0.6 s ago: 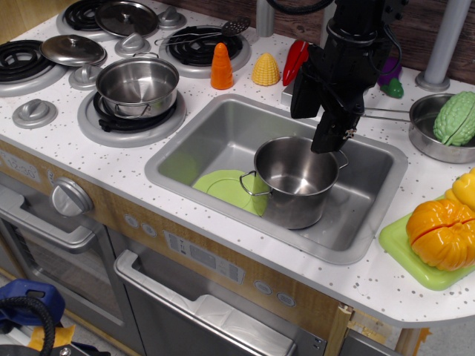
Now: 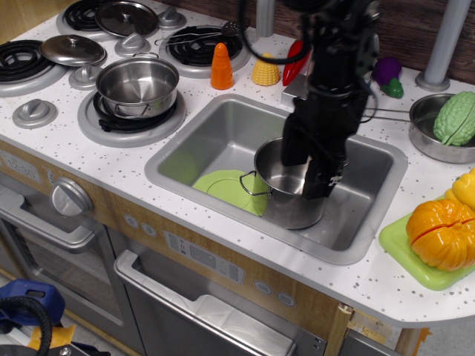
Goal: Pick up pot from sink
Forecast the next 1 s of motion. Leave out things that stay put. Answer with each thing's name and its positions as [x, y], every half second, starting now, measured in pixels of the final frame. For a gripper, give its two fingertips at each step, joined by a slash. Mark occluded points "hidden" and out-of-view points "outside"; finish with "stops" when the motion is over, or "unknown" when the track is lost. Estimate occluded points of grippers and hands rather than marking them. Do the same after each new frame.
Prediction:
black robot gripper: [293, 164]/[314, 197] [286, 186]/[305, 223] [286, 202]/[298, 228]

